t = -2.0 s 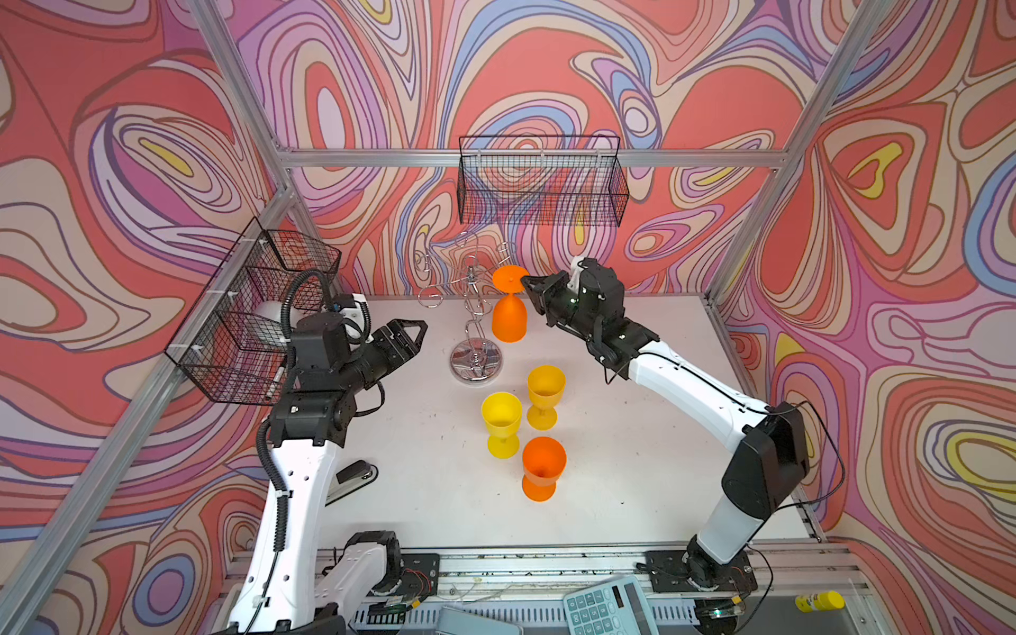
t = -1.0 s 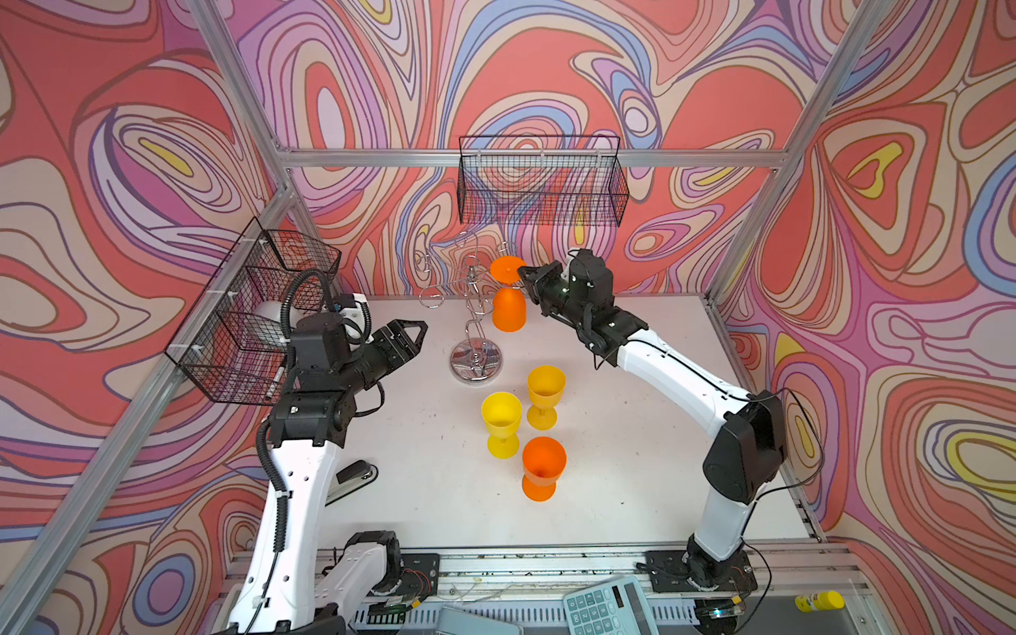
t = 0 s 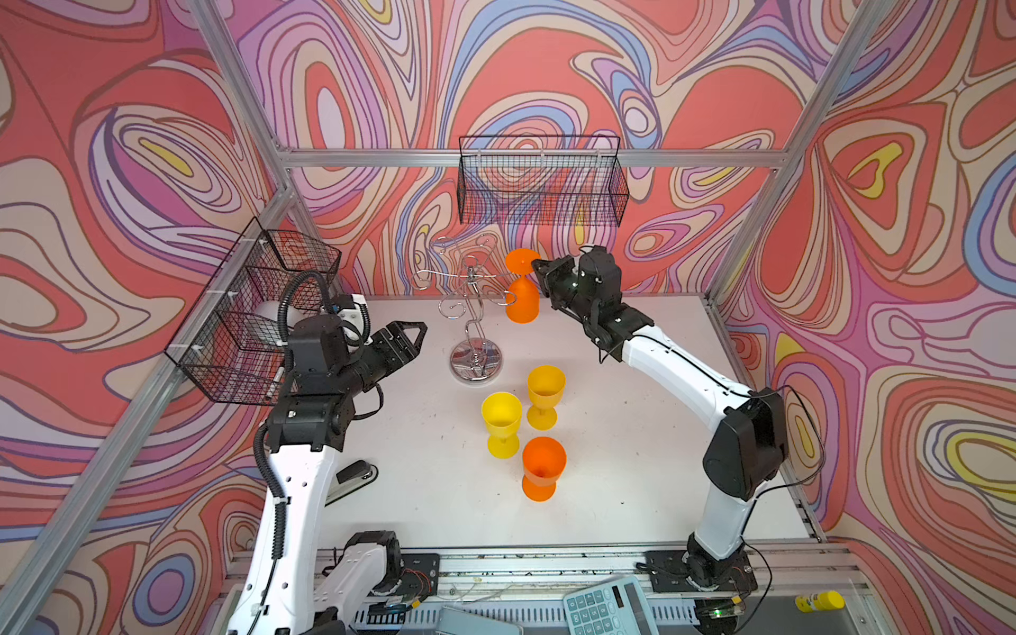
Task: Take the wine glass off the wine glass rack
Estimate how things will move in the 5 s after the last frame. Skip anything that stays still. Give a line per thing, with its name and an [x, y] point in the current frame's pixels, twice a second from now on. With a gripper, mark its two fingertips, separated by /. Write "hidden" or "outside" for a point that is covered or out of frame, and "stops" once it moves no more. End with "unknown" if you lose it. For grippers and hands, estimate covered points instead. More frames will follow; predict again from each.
orange wine glass: [522, 287] [523, 293] [520, 296] [511, 284] [497, 284] [498, 266] [520, 264] [555, 262] [591, 277] [605, 291] [609, 292]
robot's left gripper: [402, 341]/[423, 327] [401, 338]/[422, 324] [399, 339]/[422, 326] [401, 342]/[424, 329] [402, 343]/[425, 329] [403, 343]/[426, 330] [403, 344]/[426, 330] [403, 345]/[426, 332] [413, 353]/[438, 340] [462, 397]/[485, 386] [523, 368]/[541, 357]
robot's right gripper: [535, 261]/[535, 261] [536, 268]/[536, 268] [533, 269]/[533, 269] [527, 256]/[527, 256] [509, 255]/[509, 255] [510, 237]/[510, 237] [534, 230]/[534, 230] [563, 241]/[563, 241] [612, 248]/[612, 248] [632, 265]/[632, 265] [652, 261]/[652, 261]

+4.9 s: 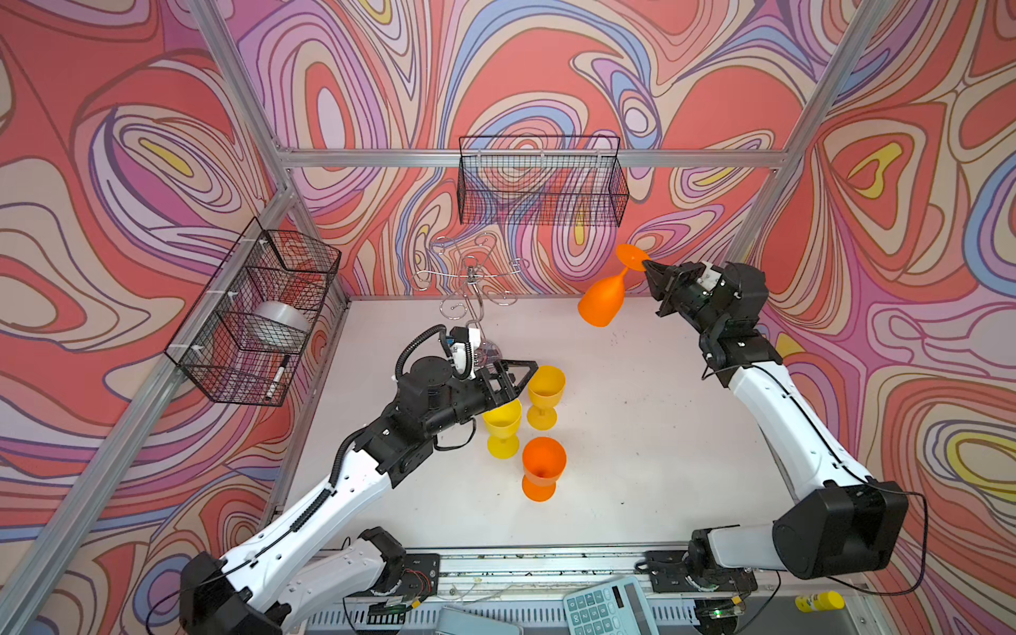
orange wine glass: [608, 292] [614, 292] [629, 291] [635, 298] [643, 296] [649, 294] stops
robot's left gripper: [514, 376]/[534, 366] [569, 351]/[588, 343] [588, 330]/[606, 325] [604, 320]/[621, 315] [608, 320]/[624, 314] [618, 308]/[631, 301] [620, 309]/[632, 302] [629, 307]/[636, 300] [632, 303]/[635, 300] [636, 296]/[636, 296] [636, 293]/[636, 293]
robot's right gripper: [645, 262]/[645, 262] [661, 262]/[661, 262] [679, 262]/[679, 262] [684, 276]/[684, 276] [699, 274]/[699, 274] [701, 272]/[701, 272] [703, 272]/[703, 272] [703, 272]/[703, 272] [705, 268]/[705, 268] [712, 263]/[709, 266] [715, 260]/[695, 278]

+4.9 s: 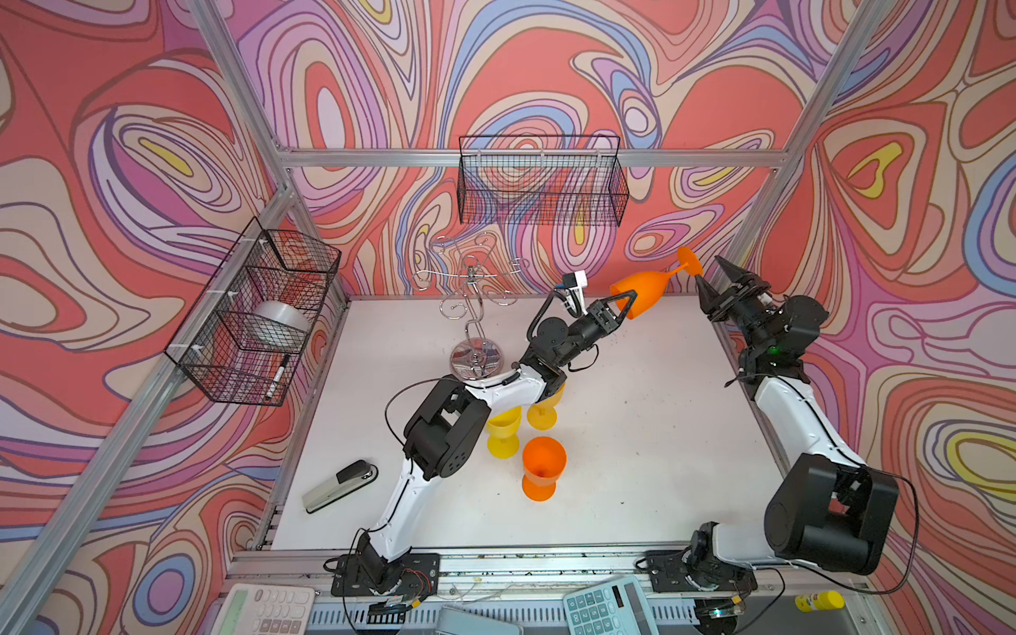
orange wine glass: [648, 287] [645, 283] [633, 308] [621, 342] [607, 391] [589, 430] [584, 438] stops
robot's left gripper: [636, 294]/[636, 294] [633, 289]/[634, 289] [626, 308]/[627, 308] [611, 343]/[611, 343] [623, 386]/[623, 386] [607, 432]/[607, 432] [599, 445]/[600, 445] [598, 450]/[599, 451] [594, 412]/[621, 448] [550, 342]/[594, 373] [421, 328]/[476, 337]
robot's right gripper: [716, 258]/[698, 274] [705, 282]/[689, 305] [715, 298]/[725, 333] [729, 318]/[755, 349] [734, 321]/[761, 351] [736, 319]/[764, 349] [736, 319]/[764, 349] [735, 319]/[763, 349] [735, 318]/[763, 349] [716, 311]/[747, 338] [673, 308]/[713, 320]

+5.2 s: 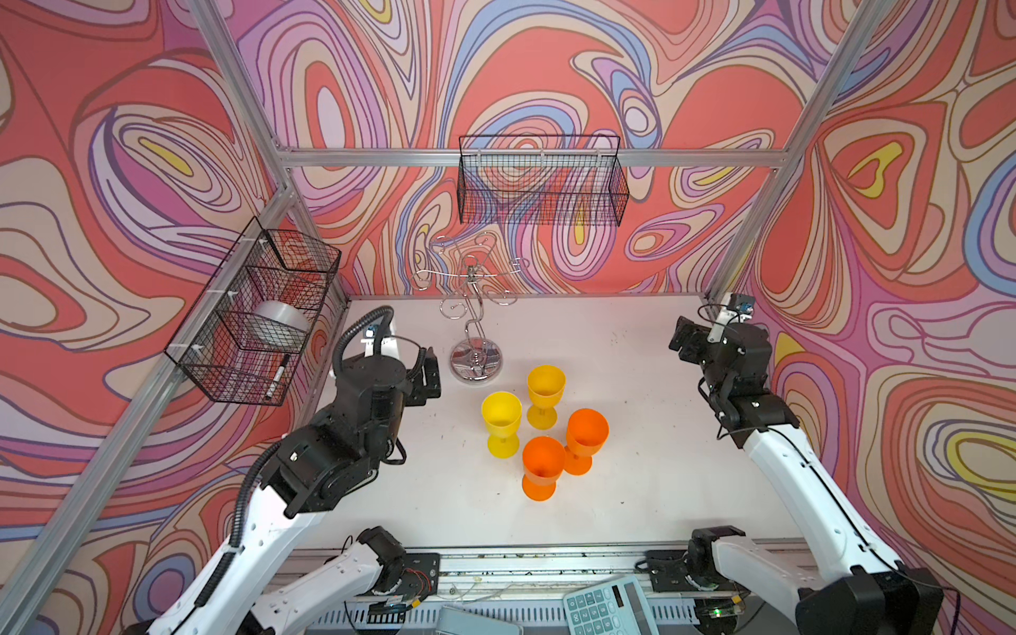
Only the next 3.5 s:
robot's left gripper: [376, 352]/[432, 350] [381, 378]/[430, 376] [361, 396]/[405, 383] [371, 402]/[413, 393] [377, 400]/[417, 393] [386, 393]/[425, 390] stops
robot's right gripper: [680, 319]/[721, 330] [675, 351]/[715, 360] [668, 363]/[708, 370] [653, 372]/[693, 376] [645, 376]/[683, 380] [642, 365]/[679, 370] stops

